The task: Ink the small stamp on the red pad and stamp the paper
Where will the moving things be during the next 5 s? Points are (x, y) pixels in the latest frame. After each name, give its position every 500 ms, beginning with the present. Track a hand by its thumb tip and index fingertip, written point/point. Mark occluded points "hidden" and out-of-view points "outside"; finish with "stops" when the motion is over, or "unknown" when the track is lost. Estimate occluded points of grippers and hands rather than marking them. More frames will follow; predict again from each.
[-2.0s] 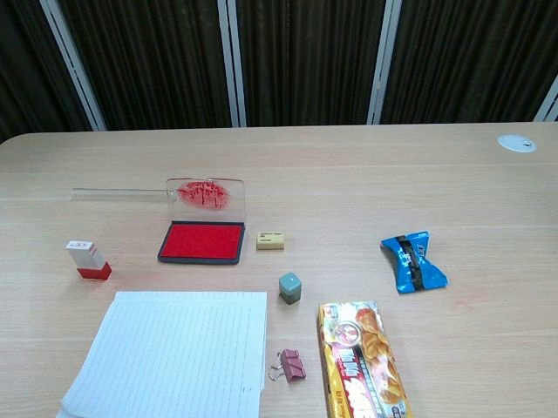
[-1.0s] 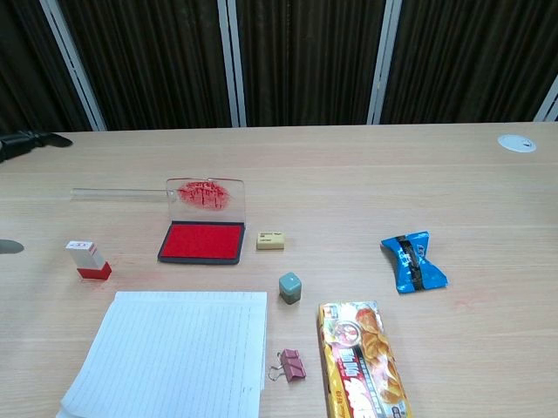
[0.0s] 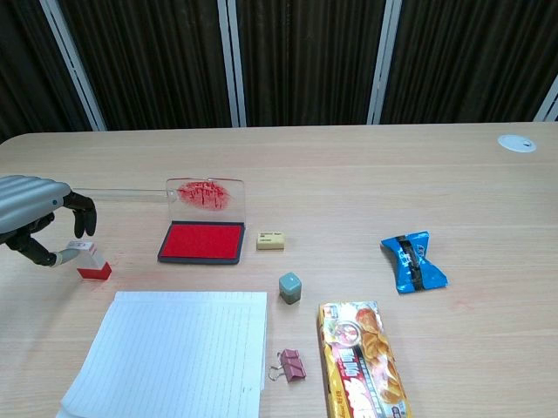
small white and red stamp: (89, 260) (89, 260) (88, 261) (88, 255) (113, 223) (182, 197) (197, 216) (199, 229) (197, 231) (197, 230) (195, 226)
grey and black robot hand: (76, 253)/(79, 235) (85, 258)/(89, 240) (85, 258)/(84, 243) (86, 253)/(83, 238) (111, 220)/(107, 205) (180, 192)/(177, 178) (197, 211)/(194, 197) (200, 225)/(195, 211) (199, 228)/(195, 214) (198, 227)/(195, 213) (196, 221)/(193, 206)

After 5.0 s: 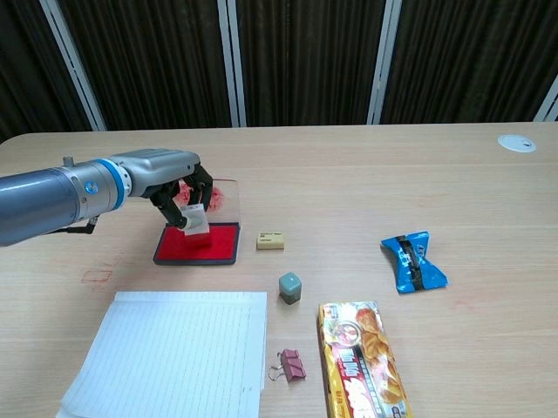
small white and red stamp: (195, 226) (206, 206) (208, 271) (224, 292) (226, 291) (226, 298) (226, 300) (225, 301) (224, 301) (220, 278) (171, 234)
grey and black robot hand: (196, 221)/(193, 206) (207, 203)/(204, 185) (208, 271)/(209, 250) (227, 291)/(223, 269) (228, 290)/(224, 269) (228, 299)/(223, 278) (228, 303)/(223, 281) (228, 304)/(223, 282) (228, 305)/(222, 283) (221, 280)/(220, 258) (173, 234)/(170, 214)

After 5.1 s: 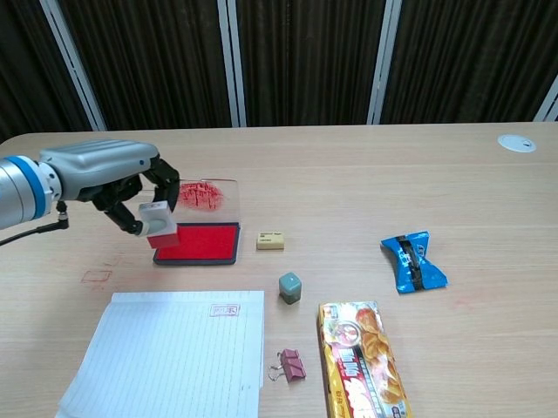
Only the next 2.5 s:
small white and red stamp: (160, 225) (116, 242) (113, 256) (115, 263) (114, 266) (109, 276)
grey and black robot hand: (161, 225)/(158, 205) (118, 241)/(114, 222) (113, 254)/(111, 237) (112, 254)/(116, 239) (109, 264)/(118, 243) (101, 260)/(112, 245)

